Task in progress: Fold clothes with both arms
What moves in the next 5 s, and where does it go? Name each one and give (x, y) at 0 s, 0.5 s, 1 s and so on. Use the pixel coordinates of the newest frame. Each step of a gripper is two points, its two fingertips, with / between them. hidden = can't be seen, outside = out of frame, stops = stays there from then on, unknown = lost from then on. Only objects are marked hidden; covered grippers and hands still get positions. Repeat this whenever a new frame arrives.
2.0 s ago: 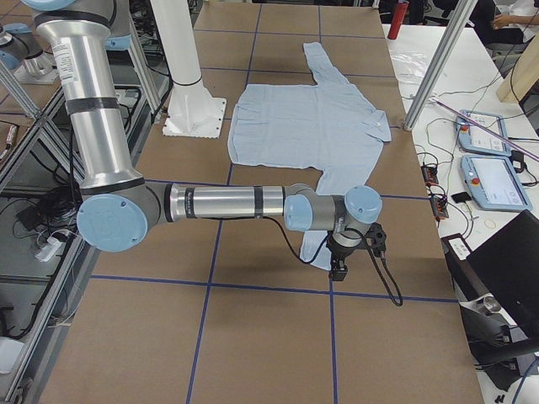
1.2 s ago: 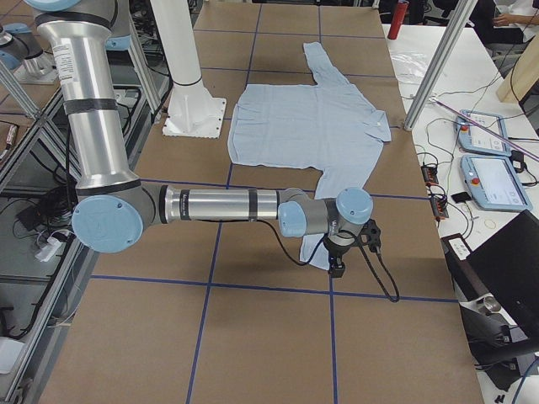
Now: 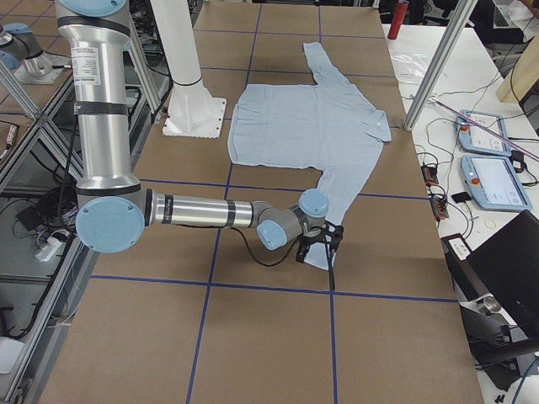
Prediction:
light blue shirt: (313, 135) (313, 135) (313, 135) (313, 134) (313, 134) (313, 133) (312, 130) (311, 127) stops
robot's left gripper: (323, 0)/(318, 7) (323, 0)/(318, 7) (324, 0)/(318, 7) outside/(318, 6) outside/(316, 6) outside/(315, 6) outside/(314, 6) (320, 0)/(314, 7) (320, 3)/(314, 9) (319, 6)/(313, 12) (316, 22)/(311, 28)
robot's right gripper: (309, 239)/(302, 259) (305, 247)/(297, 265) (311, 248)/(302, 265) (310, 251)/(304, 263) (309, 253)/(309, 254) (322, 224)/(322, 225) (339, 158)/(338, 158) (348, 106)/(348, 107) (342, 90)/(342, 90) (335, 83)/(329, 93) (326, 82)/(316, 96)

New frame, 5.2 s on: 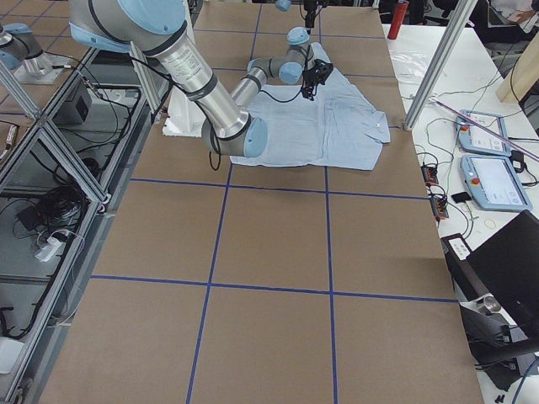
robot's left gripper: (312, 30)/(309, 35) (307, 39)/(305, 45) (305, 42)/(303, 47) (304, 46)/(303, 47) (307, 44)/(307, 44) (309, 53)/(309, 53) (316, 86)/(316, 86) (326, 100)/(326, 100) (325, 105)/(327, 106) (318, 97)/(325, 99) (305, 82)/(310, 82)
robot's right gripper: (323, 86)/(313, 101) (321, 93)/(311, 108) (321, 94)/(311, 109) (323, 94)/(312, 109) (323, 95)/(313, 110) (324, 109)/(315, 125) (327, 128)/(318, 144) (326, 133)/(318, 149) (326, 137)/(317, 154) (307, 131)/(297, 147) (274, 130)/(263, 145)

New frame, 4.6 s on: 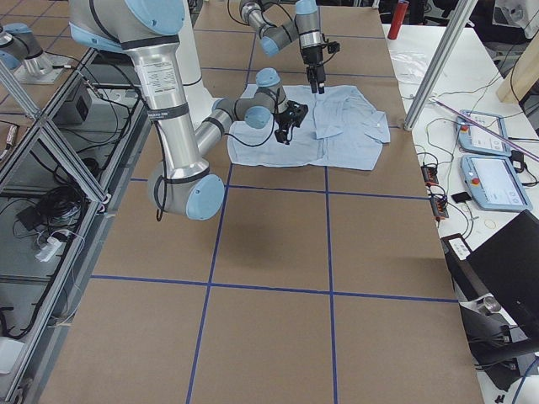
robot's left gripper: (316, 94)/(322, 94) (304, 81)/(309, 80) (302, 80)/(307, 80) (302, 80)/(307, 80) (302, 80)/(307, 80) (302, 81)/(307, 81) (294, 83)/(299, 85) (268, 81)/(272, 86) (252, 83)/(256, 90) (248, 85)/(251, 91) (246, 88)/(247, 90)
robot's right gripper: (298, 128)/(289, 144) (265, 136)/(255, 151) (245, 149)/(233, 163) (244, 152)/(232, 165) (244, 155)/(233, 167) (240, 162)/(239, 164) (239, 155)/(239, 155) stops

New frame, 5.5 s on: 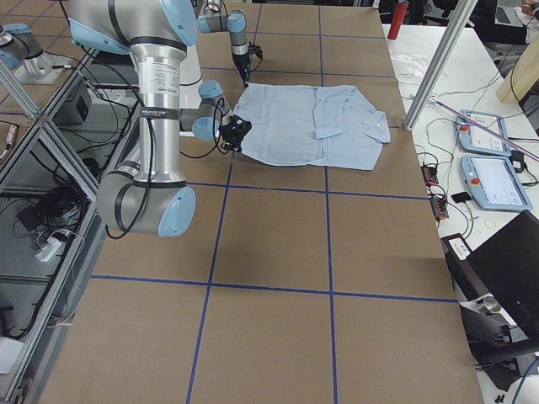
light blue shirt: (308, 126) (304, 123) (300, 120) (302, 119) (310, 119) (319, 119) (325, 121) (327, 123) stops
robot's left gripper: (247, 88)/(247, 88) (246, 83)/(246, 83) (236, 70)/(236, 70) (239, 58)/(239, 58) (269, 57)/(269, 57) (299, 53)/(299, 53) (322, 64)/(322, 64) (339, 75)/(339, 75) (346, 79)/(346, 79) stops
robot's right gripper: (241, 152)/(240, 152) (242, 149)/(242, 149) (234, 139)/(234, 139) (234, 125)/(234, 125) (271, 112)/(271, 112) (310, 117)/(310, 118) (340, 134)/(340, 134) (353, 149)/(353, 149) (358, 156)/(358, 156) (361, 155)/(359, 157) (349, 148)/(338, 161)

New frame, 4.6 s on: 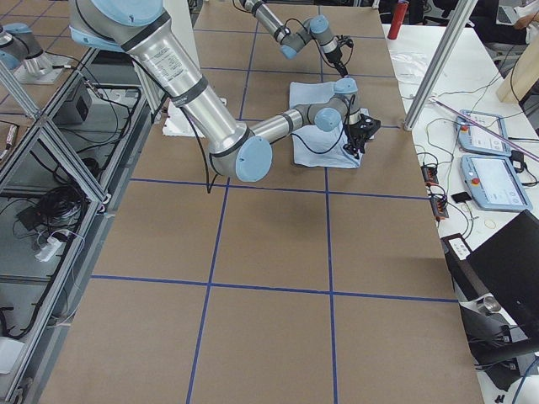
light blue shirt: (329, 125) (329, 125) (329, 125) (329, 125) (324, 126) (319, 127) (309, 128) (285, 135) (273, 138) stops
robot's left gripper: (345, 78)/(347, 81) (345, 76)/(349, 79) (346, 75)/(349, 79) (346, 75)/(349, 78) (346, 75)/(349, 78) (345, 75)/(349, 79) (345, 75)/(349, 79) (343, 73)/(346, 76) (316, 74)/(319, 76) (286, 87)/(290, 89) (279, 94)/(283, 97)
robot's right gripper: (362, 154)/(357, 159) (339, 149)/(327, 163) (315, 156)/(303, 170) (308, 156)/(296, 169) (303, 161)/(299, 165) (299, 155)/(299, 155) (253, 139)/(253, 139) (202, 133)/(199, 137) (210, 125)/(197, 137) (258, 124)/(243, 137) (265, 129)/(250, 141)

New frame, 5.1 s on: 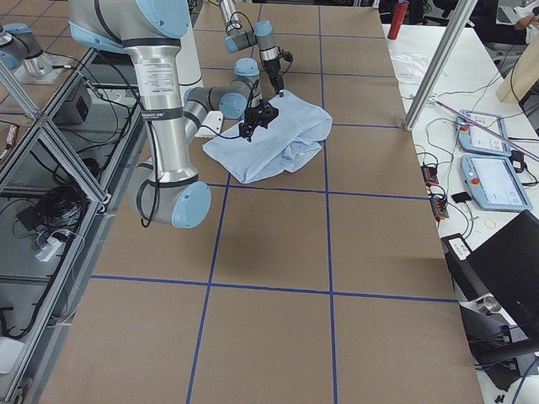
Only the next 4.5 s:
light blue shirt: (273, 138) (287, 131) (302, 124) (309, 121) stops
robot's left gripper: (279, 94)/(283, 97) (284, 97)/(284, 97) (327, 92)/(327, 92) (359, 90)/(359, 91) (352, 84)/(356, 86) (343, 72)/(346, 75) stops
robot's right gripper: (265, 129)/(250, 141) (266, 134)/(251, 146) (266, 135)/(251, 146) (270, 130)/(255, 142) (278, 123)/(265, 135) (264, 123)/(258, 135) (254, 118)/(253, 129) (257, 124)/(257, 135) (262, 136)/(262, 146) (259, 144)/(259, 154)

